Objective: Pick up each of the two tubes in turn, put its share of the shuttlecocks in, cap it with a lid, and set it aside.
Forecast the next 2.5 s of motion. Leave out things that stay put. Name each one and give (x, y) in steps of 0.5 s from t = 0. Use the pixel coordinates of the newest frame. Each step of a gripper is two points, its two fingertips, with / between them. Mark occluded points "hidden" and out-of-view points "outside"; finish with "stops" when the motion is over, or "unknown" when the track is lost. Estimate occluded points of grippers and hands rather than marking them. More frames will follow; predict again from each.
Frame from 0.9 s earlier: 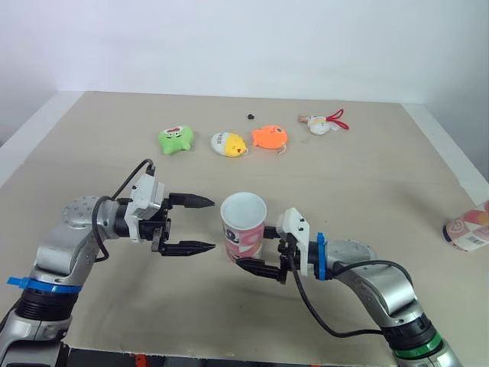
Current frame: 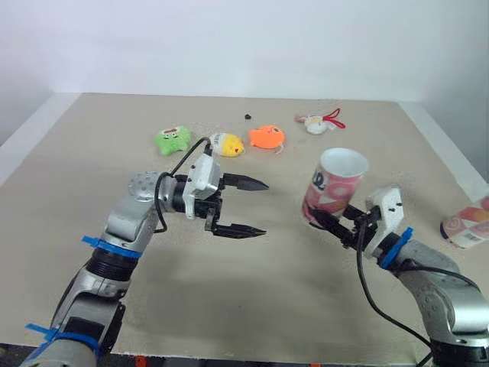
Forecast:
pink patterned shuttlecock tube: (333, 189) (385, 185) (416, 190) (423, 193) (418, 193) (411, 191)
left gripper: (269, 187)/(267, 232) (290, 158)/(297, 197) (297, 149)/(308, 187) (296, 153)/(306, 190) (257, 173)/(270, 205) (206, 200)/(222, 224)
right gripper: (309, 210)/(327, 194) (355, 198)/(380, 189) (387, 199)/(412, 194) (382, 209)/(414, 202) (337, 227)/(365, 214) (281, 248)/(302, 227)

